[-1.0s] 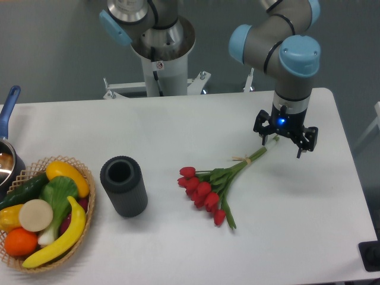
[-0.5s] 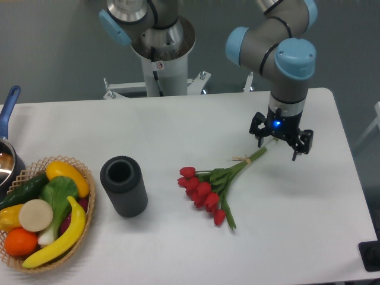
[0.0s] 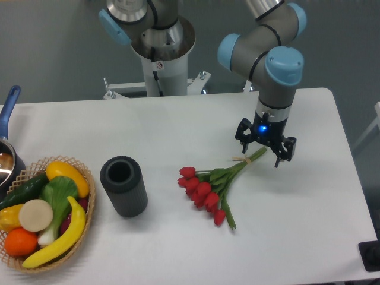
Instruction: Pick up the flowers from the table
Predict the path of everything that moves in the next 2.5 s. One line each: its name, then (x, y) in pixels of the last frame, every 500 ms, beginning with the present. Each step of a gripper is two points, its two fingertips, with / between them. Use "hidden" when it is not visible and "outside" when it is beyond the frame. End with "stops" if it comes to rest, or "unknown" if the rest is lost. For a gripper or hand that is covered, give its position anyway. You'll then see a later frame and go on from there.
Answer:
bunch of red tulips: (218, 183) (218, 183) (218, 183) (220, 184) (227, 186) (245, 183)
gripper: (275, 165)/(246, 152) (248, 177)/(221, 162) (245, 179)/(219, 164) (235, 176)/(227, 171) (235, 171)/(235, 171) (264, 167)/(263, 167)

